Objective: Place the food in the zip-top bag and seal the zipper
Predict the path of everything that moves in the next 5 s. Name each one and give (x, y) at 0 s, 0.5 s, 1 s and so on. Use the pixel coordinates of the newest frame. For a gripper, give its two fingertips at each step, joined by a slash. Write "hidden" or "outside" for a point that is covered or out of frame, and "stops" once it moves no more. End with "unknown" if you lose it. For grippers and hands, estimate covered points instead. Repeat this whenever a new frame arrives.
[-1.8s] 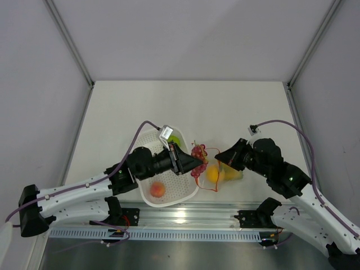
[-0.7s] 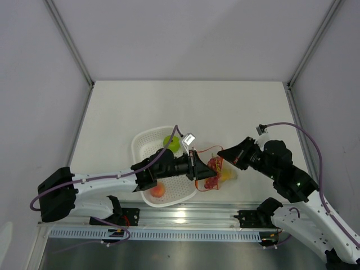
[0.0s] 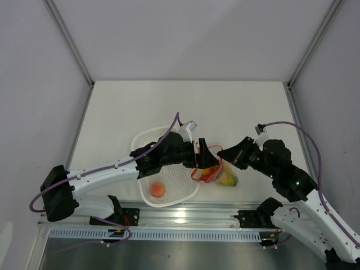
red grape bunch: (210, 176) (217, 179) (221, 180) (221, 180) (221, 180) (221, 180) (221, 180) (221, 180) (221, 180) (225, 179) (226, 179)
peach: (157, 190) (157, 190) (157, 190) (157, 191) (159, 193) (165, 191) (173, 179) (191, 169) (210, 172) (216, 180) (217, 182)
green and orange mango: (228, 179) (232, 179) (235, 178) stops
robot's left gripper: (203, 161)/(218, 162) (177, 157)/(191, 159) (154, 175)/(173, 170) (147, 189)/(166, 182) (152, 191)/(169, 185) (160, 190)/(171, 187) (164, 181)/(174, 179) (186, 163)/(193, 164) (208, 169)/(215, 172) (208, 166)/(222, 171) (185, 153)/(202, 157)
robot's right gripper: (218, 153)/(218, 153) (222, 156)/(222, 156) (227, 158)/(227, 158) (227, 159)/(227, 159) stops

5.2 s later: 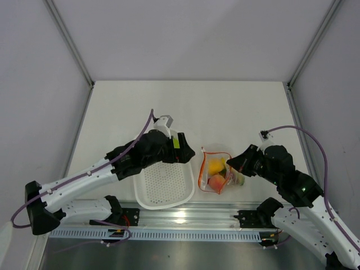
green apple: (172, 147) (172, 147) (172, 147) (171, 147) (172, 146) (171, 145) (176, 147) (189, 156) (204, 167) (205, 175) (199, 181)
robot's left gripper: (175, 151)/(194, 152) (157, 149)/(174, 142) (163, 154)/(179, 147) (163, 154)/(179, 146) (166, 151)/(179, 144) (166, 150)/(179, 144) (166, 150)/(179, 145) (181, 155)/(192, 156) (198, 170)/(208, 174) (208, 172)/(220, 176) (206, 171)/(221, 175)

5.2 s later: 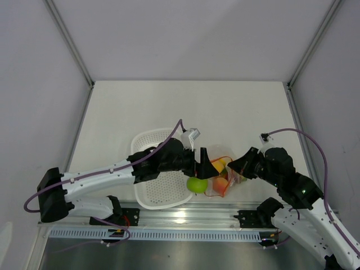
green apple: (197, 183) (180, 180) (167, 177) (175, 183) (168, 192) (163, 195) (160, 195) (163, 196) (165, 195) (178, 180) (199, 172)
robot's left gripper: (203, 169)/(218, 173) (185, 169)/(201, 172) (151, 169)/(171, 165) (159, 171)/(178, 168) (162, 176)/(181, 173) (154, 186)/(174, 181) (153, 192)/(173, 187) (155, 194)/(175, 190) (159, 193)/(174, 190) (168, 173)/(183, 173) (200, 171)/(212, 176)
robot's right gripper: (229, 164)/(229, 164) (229, 163)/(229, 163) (229, 163)/(229, 163) (229, 164)/(229, 164) (229, 164)/(229, 164) (229, 165)/(229, 165) (229, 165)/(229, 165) (229, 166)/(229, 166) (229, 166)/(229, 166) (227, 164)/(227, 164) (222, 160)/(222, 160)

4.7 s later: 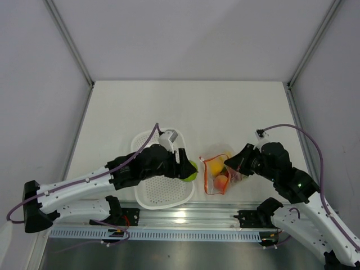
red grape bunch: (233, 175) (232, 177) (233, 179) (230, 180) (229, 185) (228, 187) (227, 188) (228, 188) (229, 189) (234, 190) (233, 190)
peach: (222, 183) (218, 180) (218, 179) (216, 177) (216, 180) (215, 181) (216, 181) (217, 183) (218, 184) (222, 185) (221, 186)
green apple: (188, 171) (206, 173) (216, 170) (218, 165) (220, 165) (222, 165) (222, 165) stops
clear zip-top bag with orange zipper: (223, 169) (224, 170) (226, 171) (226, 172) (226, 176) (226, 177) (226, 177) (227, 178) stops
round yellow-orange fruit: (216, 166) (218, 164) hidden hidden (227, 174) (227, 174) (227, 175) (227, 176) stops
yellow pepper: (229, 159) (231, 160) (235, 167) (239, 173) (241, 178) (241, 178) (241, 179) (241, 180) (241, 180) (242, 180) (244, 182)
green and orange mango: (236, 171) (239, 173) (244, 178) (242, 184) (240, 192) (239, 193) (239, 193) (241, 194) (242, 194) (246, 194) (247, 194)
robot's left gripper: (182, 167)/(195, 169) (207, 173)/(219, 177) (212, 167)/(225, 169) (214, 160)/(227, 160) (220, 164)/(232, 162) (213, 167)/(229, 165) (202, 163)/(218, 163) (198, 170)/(208, 171) (202, 174)/(207, 174) (209, 176)/(209, 176) (213, 171)/(213, 171)

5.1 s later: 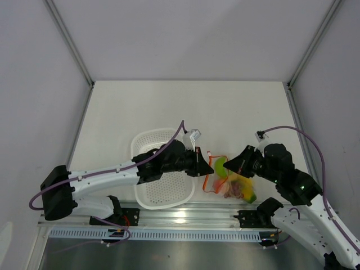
red grape bunch: (233, 190) (233, 190) (233, 190) (225, 190) (215, 194) (212, 195) (212, 195) (212, 195) (212, 195) (214, 193) (218, 190)
peach: (221, 186) (221, 186) (221, 186) (226, 182) (218, 184) (213, 185) (212, 184) (211, 184) (212, 184) (213, 182) (213, 178)
green apple: (223, 167) (223, 166) (222, 164) (218, 158) (205, 161) (201, 163) (200, 163) (200, 163) (201, 163) (205, 160) (217, 156)
clear zip-top bag with orange zipper: (229, 179) (229, 179) (229, 179) (226, 175) (216, 178) (213, 178) (213, 178) (213, 178) (213, 178) (215, 175) (219, 172)
round yellow-orange fruit: (229, 177) (227, 176) (226, 176) (224, 172) (212, 175) (208, 176) (208, 175) (208, 175) (208, 175) (212, 173) (220, 170)
yellow pepper: (244, 182) (243, 181) (242, 181) (223, 175) (205, 178) hidden hidden hidden hidden hidden hidden
green and orange mango: (247, 194) (247, 193) (247, 193) (238, 191) (228, 191) stops
robot's left gripper: (213, 170)/(213, 170) (201, 172)/(214, 174) (212, 176)/(212, 176) (220, 168)/(220, 168) (211, 172)/(211, 172) (201, 175)/(201, 175) (201, 175)/(201, 175) (201, 175)/(201, 175) (201, 175)/(201, 175) (201, 172)/(201, 172) (203, 163)/(215, 165)
robot's right gripper: (224, 164)/(224, 164) (225, 163)/(225, 163) (226, 163)/(226, 163) (228, 161)/(228, 161) (215, 166)/(215, 166) (207, 166)/(214, 167) (210, 149)/(219, 148) (205, 155)/(212, 151) (200, 157)/(204, 155) (207, 149)/(207, 149) (221, 149)/(221, 149)

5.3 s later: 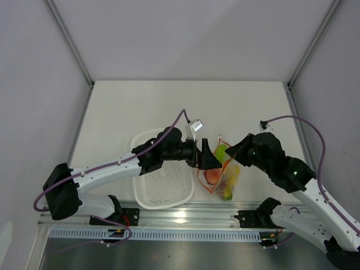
red grape bunch: (220, 188) (217, 188) (218, 187) (218, 186) (214, 184) (211, 184) (200, 192) (194, 205) (186, 209) (181, 215) (181, 215)
peach: (213, 175) (217, 178) (215, 176) (213, 174) (211, 172) (208, 172) (199, 179) (193, 189) (185, 192) (180, 197) (179, 197)
green apple: (223, 154) (227, 154) (229, 155) (230, 156) (223, 154) (219, 154) (212, 159) (210, 172) (201, 174) (197, 180) (195, 179)
clear zip-top bag with orange zipper: (221, 170) (223, 171) (224, 173) (224, 175) (223, 175) (218, 176) (207, 182) (202, 193) (196, 196) (192, 202) (191, 201)
round yellow-orange fruit: (224, 169) (227, 168) (227, 171) (226, 172) (224, 171) (221, 171) (211, 178) (206, 190) (199, 193) (194, 199) (193, 198)
yellow pepper: (233, 174) (232, 175) (235, 178) (238, 181) (238, 182) (232, 182) (220, 191) (216, 206) (209, 208) (205, 216) (205, 215)
green and orange mango: (227, 191) (229, 193) (227, 193) (226, 194) (226, 193) (220, 193) (206, 204) (199, 218) (193, 222) (187, 229) (188, 228)
robot's left gripper: (210, 161)/(221, 165) (215, 163)/(228, 170) (213, 160)/(231, 168) (210, 162)/(226, 168) (215, 162)/(215, 162) (219, 163)/(219, 163) (211, 173)/(211, 173) (206, 184)/(206, 184) (195, 190)/(195, 190) (191, 194)/(191, 194) (191, 196)/(191, 196)
robot's right gripper: (227, 150)/(227, 150) (230, 149)/(230, 149) (231, 149)/(231, 149) (233, 149)/(233, 149) (229, 144)/(240, 152) (228, 142)/(244, 146) (223, 149)/(235, 149) (216, 154)/(226, 153) (210, 161)/(217, 156) (204, 166)/(206, 157) (196, 171)/(195, 160)

